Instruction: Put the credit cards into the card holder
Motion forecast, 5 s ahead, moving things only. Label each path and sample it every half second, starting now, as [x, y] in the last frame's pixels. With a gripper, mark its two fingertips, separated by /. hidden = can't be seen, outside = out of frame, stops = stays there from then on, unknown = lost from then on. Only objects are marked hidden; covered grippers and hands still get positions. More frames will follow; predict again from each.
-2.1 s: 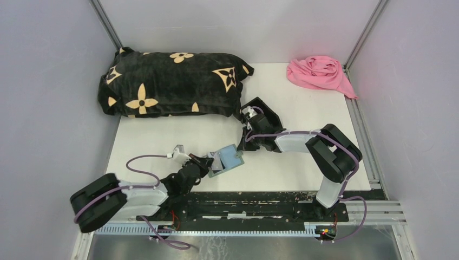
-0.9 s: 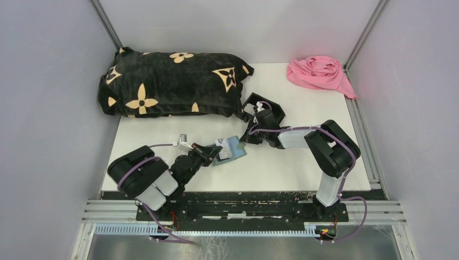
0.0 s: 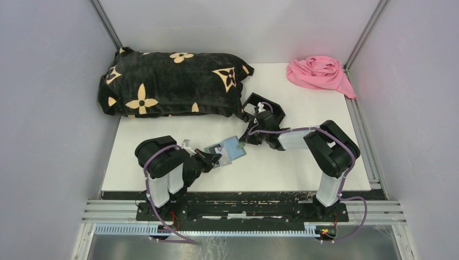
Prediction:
silver credit card: [221, 156] [221, 155] [220, 153] [221, 152] [222, 152] [222, 152] [223, 150] [225, 150] [227, 150] [228, 149] hidden
robot's left gripper: [221, 154]/[221, 154] [220, 153]/[220, 153] [220, 151]/[220, 151] [220, 150]/[220, 150] [221, 149]/[221, 149] [221, 149]/[221, 149] [221, 148]/[221, 148] [223, 147]/[223, 147] [225, 146]/[225, 146] [226, 146]/[228, 144] [227, 147]/[232, 142]

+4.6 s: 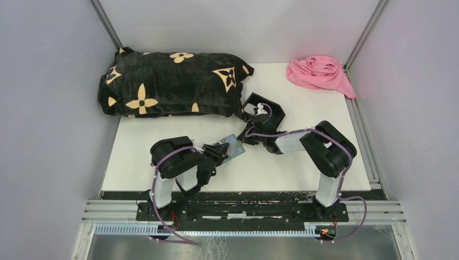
green card holder: [225, 151] [225, 150] [224, 150] [220, 150] [217, 151] [216, 151] [215, 151] stops
silver credit card: [229, 149] hidden hidden hidden hidden hidden hidden [220, 151] stops
robot's left gripper: [227, 146]/[228, 143] [228, 147]/[235, 140] [228, 147]/[237, 139] [221, 150]/[231, 142] [217, 151]/[229, 143] [214, 151]/[228, 143] [211, 151]/[225, 144] [200, 148]/[212, 140] [186, 160]/[197, 151] [187, 159]/[196, 149] [189, 157]/[198, 148]
robot's right gripper: [238, 139]/[238, 139] [238, 140]/[239, 140] [240, 141]/[241, 142] [240, 143]/[242, 143] [240, 143]/[242, 143] [240, 144]/[244, 144] [240, 145]/[245, 145] [240, 147]/[245, 147] [235, 151]/[244, 149] [232, 154]/[241, 152] [228, 158]/[239, 153]

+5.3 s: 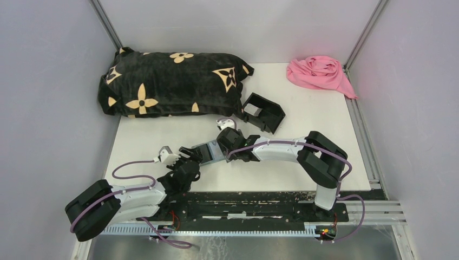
green card holder: [210, 152] [210, 152] [210, 152] [212, 152] [215, 151] [216, 150] [218, 150] [220, 150] [222, 149] [225, 148] [227, 149]
silver credit card: [217, 150] [216, 150] [216, 150] [217, 148] [220, 147] [222, 147] [223, 146] [224, 146] [226, 146] [227, 147] hidden
robot's left gripper: [190, 157]/[198, 148] [190, 157]/[199, 147] [191, 156]/[199, 147] [192, 156]/[199, 146] [193, 155]/[200, 145] [194, 154]/[201, 144] [197, 153]/[204, 144] [198, 153]/[206, 145] [201, 147]/[209, 139] [210, 141]/[217, 133] [220, 143]/[227, 136]
robot's right gripper: [228, 154]/[239, 148] [223, 151]/[233, 145] [222, 149]/[232, 142] [225, 144]/[233, 139] [225, 139]/[231, 134] [232, 135]/[232, 135] [233, 137]/[233, 137] [234, 138]/[234, 138] [235, 138]/[235, 138] [236, 139]/[236, 139] [237, 142]/[237, 142]

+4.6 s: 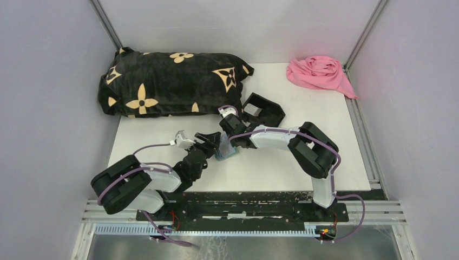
robot's left gripper: [212, 140]/[220, 133] [222, 143]/[229, 136] [225, 146]/[232, 140] [228, 151]/[235, 146] stops

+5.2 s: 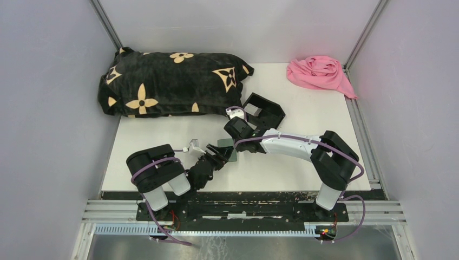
robot's left gripper: [227, 153]/[233, 147] [224, 154]/[230, 148] [224, 154]/[225, 153] stops
robot's right gripper: [240, 144]/[240, 144] [234, 146]/[234, 146] [230, 147]/[230, 147] [228, 147]/[228, 147] [226, 148]/[226, 148] [226, 149]/[226, 149] [225, 149]/[225, 149] [225, 148]/[225, 148] [225, 147]/[225, 147] [223, 146]/[223, 146] [221, 145]/[223, 145]

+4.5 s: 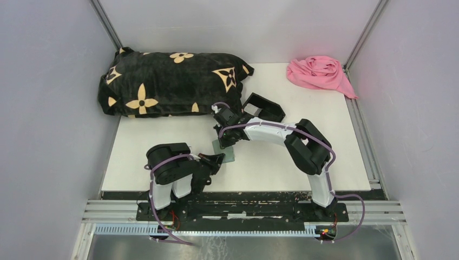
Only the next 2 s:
robot's left gripper: [224, 155]/[224, 155] [223, 155]/[224, 153] [219, 140]/[226, 137] [198, 142]/[215, 138] [180, 143]/[200, 139]
robot's right gripper: [222, 146]/[222, 146] [221, 145]/[223, 144] [221, 132]/[231, 128] [256, 127]/[272, 123] [283, 129]/[306, 129]

